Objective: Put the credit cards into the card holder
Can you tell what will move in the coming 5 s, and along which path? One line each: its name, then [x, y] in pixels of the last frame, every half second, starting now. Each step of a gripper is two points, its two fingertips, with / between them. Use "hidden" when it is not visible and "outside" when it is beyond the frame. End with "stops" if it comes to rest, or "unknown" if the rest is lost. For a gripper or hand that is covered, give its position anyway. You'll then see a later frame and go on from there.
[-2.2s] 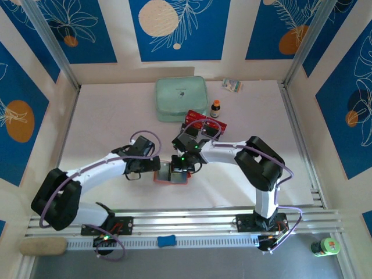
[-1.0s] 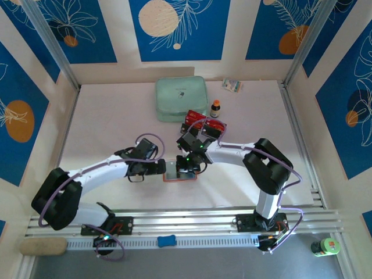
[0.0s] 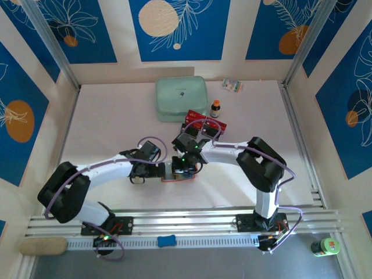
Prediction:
robot's left gripper: [140, 173]/[160, 172] [139, 172]/[159, 171] [136, 171]/[157, 169] [136, 171]/[157, 169] [136, 170]/[157, 168] [142, 168]/[162, 165] [152, 170]/[173, 168] [156, 167]/[176, 166] [157, 167]/[178, 167] [157, 169]/[177, 169] [156, 169]/[177, 170]
robot's right gripper: [175, 173]/[175, 173] [177, 165]/[177, 165] [177, 166]/[178, 166] [176, 167]/[176, 167] [177, 160]/[177, 160] [184, 157]/[186, 157] [188, 157]/[190, 157] [188, 160]/[189, 160] [187, 163]/[188, 163] [185, 165]/[185, 165] [187, 159]/[188, 159]

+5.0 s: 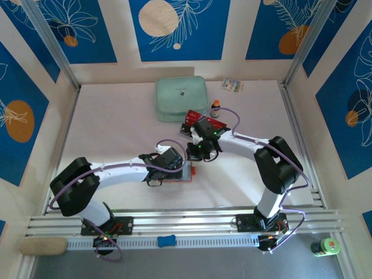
robot's left gripper: [156, 169]/[177, 170] [157, 167]/[177, 170] [156, 166]/[176, 169] [154, 168]/[175, 170] [154, 169]/[174, 171] [152, 170]/[172, 172] [152, 170]/[172, 172] [152, 170]/[172, 172] [150, 166]/[170, 167] [144, 162]/[165, 162] [132, 164]/[153, 161]
robot's right gripper: [187, 159]/[188, 159] [187, 162]/[188, 162] [185, 166]/[186, 166] [184, 166]/[185, 166] [184, 163]/[187, 163] [183, 165]/[188, 165] [182, 166]/[187, 166] [182, 166]/[185, 167] [178, 164]/[183, 165] [171, 161]/[180, 163] [157, 160]/[166, 162]

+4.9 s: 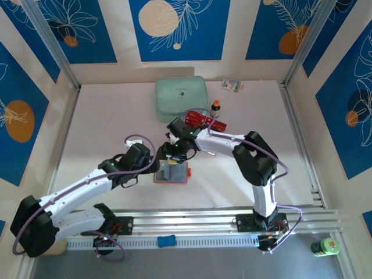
orange card holder: [171, 172] [171, 172] [172, 171] [173, 171] [173, 171] [173, 171] [174, 171] [178, 171] stops
robot's left gripper: [134, 163]/[155, 161] [131, 163]/[151, 161] [136, 163]/[156, 160] [136, 165]/[155, 163] [137, 168]/[157, 165] [141, 163]/[161, 161] stops
robot's right gripper: [159, 160]/[169, 162] [153, 161]/[163, 163] [157, 160]/[167, 162] [154, 156]/[163, 159] [164, 147]/[173, 150] [189, 167]/[200, 167] [195, 168]/[197, 168] [203, 167]/[205, 167] [197, 133]/[207, 132] [188, 121]/[196, 117] [188, 126]/[193, 122]

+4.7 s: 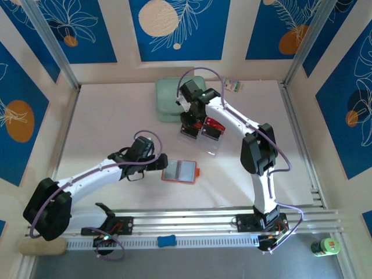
black credit card: [190, 131] [190, 131] [190, 131] [188, 131] [186, 130] [184, 129] [183, 128] [181, 139] [180, 151] [180, 160] [181, 162]
robot's left gripper: [144, 163]/[164, 161] [144, 163]/[164, 161] [144, 163]/[164, 161] [144, 163]/[164, 161] [144, 163]/[164, 161] [144, 163]/[164, 161] [144, 162]/[164, 161] [149, 157]/[169, 158] [150, 160]/[170, 163] [146, 164]/[166, 168] [145, 167]/[165, 171]
robot's right gripper: [188, 123]/[193, 119] [188, 127]/[193, 123] [189, 129]/[192, 126] [189, 129]/[190, 128] [188, 130]/[190, 128] [189, 129]/[190, 128] [187, 127]/[188, 127] [190, 130]/[191, 130] [192, 160]/[192, 160] [185, 159]/[185, 159] [187, 160]/[188, 160]

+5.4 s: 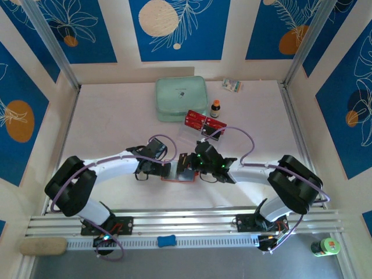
black credit card: [182, 163] [182, 164] [182, 165] [183, 165] [184, 159] [182, 159] [182, 161] [181, 163] [180, 166] [180, 169] [179, 171]
robot's right gripper: [186, 161]/[186, 161] [186, 163]/[186, 163] [186, 165]/[187, 165] [188, 164]/[188, 164] [189, 157]/[189, 157] [186, 157]/[186, 157] [187, 159]/[188, 159] [186, 161]/[186, 161] [185, 165]/[185, 165] [184, 168]/[185, 168] [185, 170]/[185, 170]

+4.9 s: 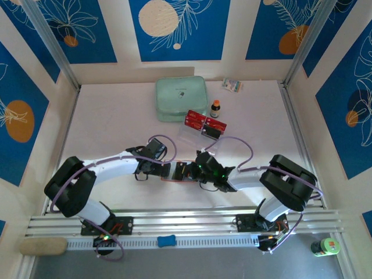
black credit card: [180, 171] [176, 171] [174, 171] [172, 171] [170, 171] [168, 171] [167, 171] [166, 171] stops
robot's left gripper: [145, 166]/[165, 170] [145, 166]/[165, 170] [144, 167]/[164, 170] [137, 161]/[157, 162] [134, 167]/[154, 168] [134, 169]/[154, 169] [133, 165]/[154, 165] [132, 167]/[152, 168] [133, 168]/[153, 169] [133, 162]/[154, 163] [133, 156]/[154, 155]
robot's right gripper: [185, 170]/[185, 170] [184, 171]/[184, 171] [175, 170]/[178, 171] [178, 169]/[182, 169] [176, 169]/[176, 169] [169, 170]/[170, 170] [172, 168]/[172, 168] [176, 171]/[176, 171] [172, 170]/[172, 170] [173, 167]/[173, 167] [186, 167]/[194, 167]

